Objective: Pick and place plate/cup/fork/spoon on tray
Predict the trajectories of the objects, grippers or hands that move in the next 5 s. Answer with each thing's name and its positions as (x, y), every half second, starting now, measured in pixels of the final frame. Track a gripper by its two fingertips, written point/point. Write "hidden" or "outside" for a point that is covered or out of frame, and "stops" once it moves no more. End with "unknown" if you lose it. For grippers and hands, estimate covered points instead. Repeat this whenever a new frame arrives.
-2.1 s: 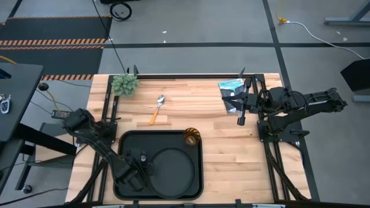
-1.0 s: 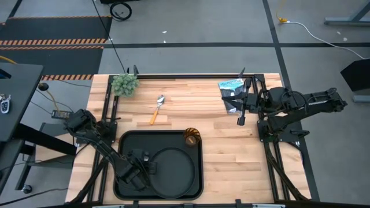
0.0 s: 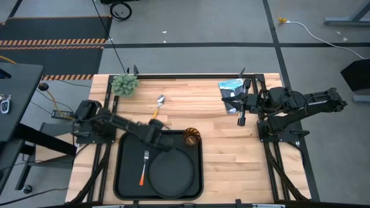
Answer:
spoon with orange handle: (157, 109) (157, 109) (157, 109) (157, 109) (157, 109) (157, 109) (157, 109) (156, 109) (153, 110) (148, 111) (145, 118)
robot's left gripper: (151, 133)/(153, 135) (146, 115)/(148, 117) (148, 112)/(149, 113) (155, 107)/(158, 109) (155, 107)/(159, 110) (155, 109)/(159, 112) (156, 110)/(158, 111) (156, 110)/(158, 111) (153, 108)/(155, 108) (145, 109)/(147, 110) (146, 119)/(147, 120)

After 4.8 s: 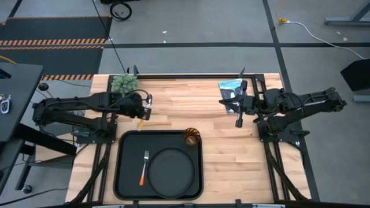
spoon with orange handle: (145, 112) (145, 127) (140, 135) (143, 140) (151, 145) (148, 149) (140, 159) (137, 164) stops
robot's left gripper: (145, 113)/(146, 113) (145, 128)/(147, 128) (141, 135)/(142, 136) (143, 141)/(144, 142) (153, 146)/(155, 147) (144, 147)/(146, 148) (139, 160)/(140, 161) (135, 165)/(137, 165) (134, 165)/(136, 165) (134, 165)/(137, 165) (146, 163)/(149, 165)

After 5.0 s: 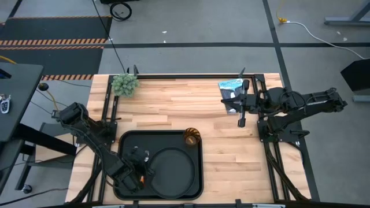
robot's left gripper: (146, 163)/(149, 165) (168, 141)/(170, 145) (182, 122)/(182, 124) (174, 97)/(174, 97) (170, 109)/(170, 110) (152, 118)/(151, 119) (146, 126)/(146, 126) (137, 136)/(137, 137) (132, 146)/(131, 148) (130, 153)/(128, 157) (137, 163)/(135, 168)
robot's right gripper: (221, 101)/(221, 101) (228, 107)/(228, 107) (235, 116)/(235, 116) (239, 113)/(239, 113) (233, 116)/(233, 115) stops

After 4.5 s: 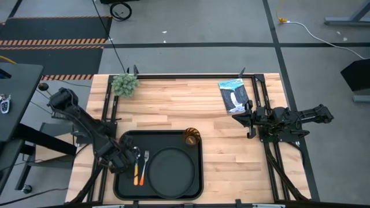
robot's left gripper: (130, 153)/(128, 157) (137, 163)/(135, 168) (139, 165)/(137, 170) (143, 166)/(142, 171) (148, 159)/(147, 164) (147, 160)/(146, 165) (143, 159)/(142, 164) (145, 158)/(144, 163) (131, 155)/(131, 160) (129, 149)/(129, 153) (132, 149)/(131, 152)

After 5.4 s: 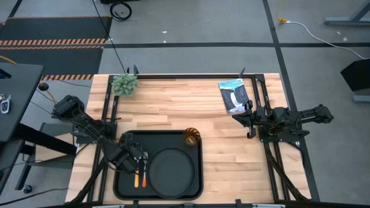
robot's left gripper: (134, 149)/(134, 151) (138, 151)/(138, 153) (147, 157)/(147, 157) (156, 147)/(156, 147) (150, 136)/(150, 136) (140, 127)/(140, 127) (141, 134)/(141, 134) (141, 138)/(140, 139) stops

